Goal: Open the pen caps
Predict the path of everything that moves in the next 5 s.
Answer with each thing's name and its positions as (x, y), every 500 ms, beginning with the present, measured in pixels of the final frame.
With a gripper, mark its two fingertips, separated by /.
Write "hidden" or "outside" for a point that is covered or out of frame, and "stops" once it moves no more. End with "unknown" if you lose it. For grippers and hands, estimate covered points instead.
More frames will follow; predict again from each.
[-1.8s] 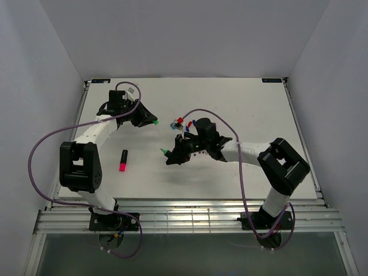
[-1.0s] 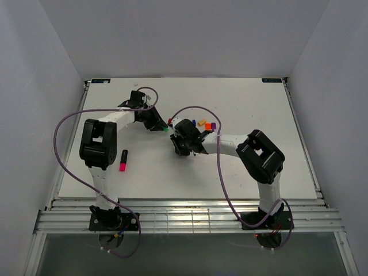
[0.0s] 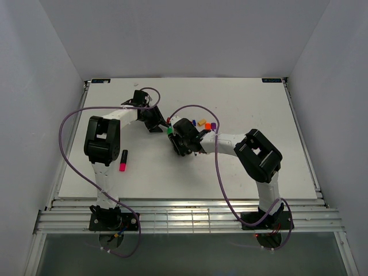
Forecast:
pink pen cap: (122, 167) (122, 167) (122, 167) (122, 167) (122, 167) hidden (114, 160) stops
robot's left gripper: (162, 131)/(168, 126) (152, 120)/(159, 115) (140, 148)/(143, 145) (138, 163)/(138, 163) (123, 166)/(123, 166) (117, 169)/(117, 169) (107, 158)/(107, 158) (101, 164)/(108, 148) (109, 171)/(113, 155) stops
robot's right gripper: (176, 149)/(180, 146) (172, 145)/(180, 139) (178, 148)/(186, 142) (181, 153)/(189, 147) (182, 154)/(190, 148) stops

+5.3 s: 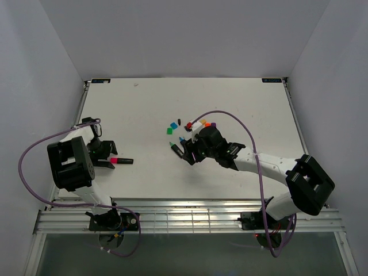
pink pen cap: (114, 160) (114, 160) (134, 137) (151, 137) (155, 136) (155, 133) (146, 125) (137, 127) (151, 138) (155, 136) (157, 135)
black highlighter with pink tip: (124, 161) (124, 162) (142, 144) (157, 147) (161, 144) (161, 146) (155, 152) (166, 151) stops
robot's left gripper: (113, 168)/(116, 155) (114, 163)/(115, 159) (133, 137)/(137, 134) (152, 137)/(155, 135) (154, 135)/(158, 132) (156, 135)/(159, 132) (146, 124)/(149, 121) (137, 125)/(140, 123) (150, 139)/(154, 137) (154, 138)/(158, 136) (150, 138)/(162, 129)
robot's right gripper: (183, 157)/(191, 151) (184, 157)/(192, 151) (171, 159)/(180, 150) (161, 156)/(169, 147) (158, 150)/(159, 149) (162, 149)/(164, 148) (154, 161)/(155, 160) (166, 158)/(168, 157) (170, 156)/(173, 154) (170, 157)/(178, 152) (175, 147)/(191, 139)

